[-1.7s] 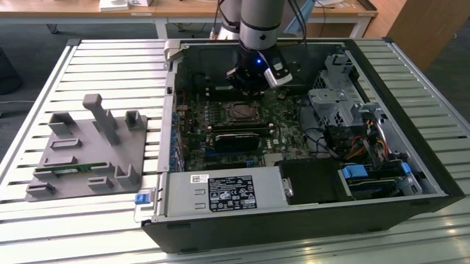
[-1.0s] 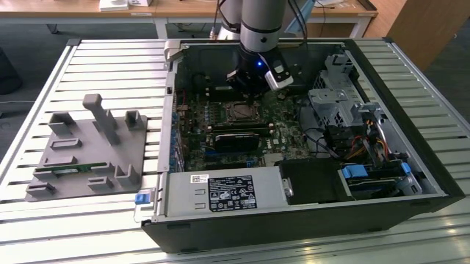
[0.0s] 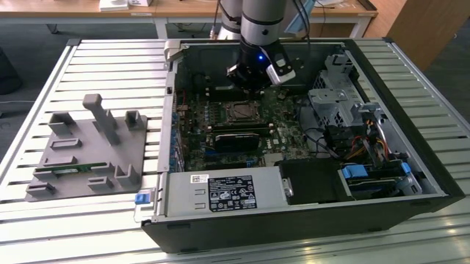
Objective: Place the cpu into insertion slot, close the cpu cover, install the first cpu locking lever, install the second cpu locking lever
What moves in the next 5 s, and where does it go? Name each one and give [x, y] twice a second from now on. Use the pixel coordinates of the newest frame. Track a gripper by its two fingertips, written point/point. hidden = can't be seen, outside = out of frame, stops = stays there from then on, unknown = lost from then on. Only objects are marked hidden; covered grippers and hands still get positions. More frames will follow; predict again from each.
metal CPU locking lever: [258, 114] [258, 114] [258, 114] [258, 114] [257, 114] [256, 114] [255, 114] [254, 114] [252, 114] [249, 115] [247, 115]
gripper: [250, 102]/[250, 102] [250, 102]/[250, 102] [251, 105]/[250, 105] [252, 110]/[251, 110] [253, 114]/[252, 114] [252, 115]/[252, 115] [253, 116]/[252, 116] [252, 119]/[252, 120] [246, 120]/[246, 120] [241, 120]/[241, 120] [240, 122]/[240, 122]

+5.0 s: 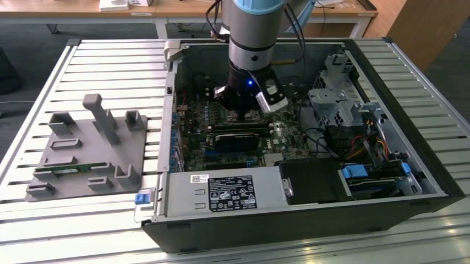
metal CPU locking lever: [247, 115] [246, 116] [245, 117] [244, 118] [243, 119] [242, 119] stops
gripper: [240, 122]/[240, 122] [239, 121]/[239, 121] [238, 123]/[237, 123] [235, 123]/[235, 123] [234, 124]/[234, 124] [233, 125]/[233, 125] [233, 125]/[232, 125] [231, 125]/[231, 125] stops

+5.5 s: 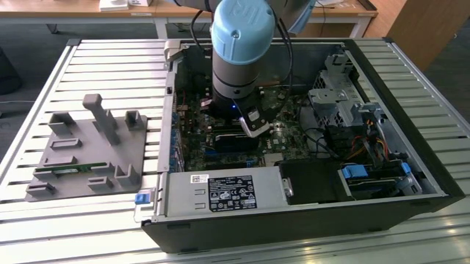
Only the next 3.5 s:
gripper: [228, 125]/[227, 125] [227, 124]/[226, 124] [226, 124]/[225, 124] [225, 124]/[225, 124] [225, 121]/[225, 121] [225, 118]/[225, 118] stops

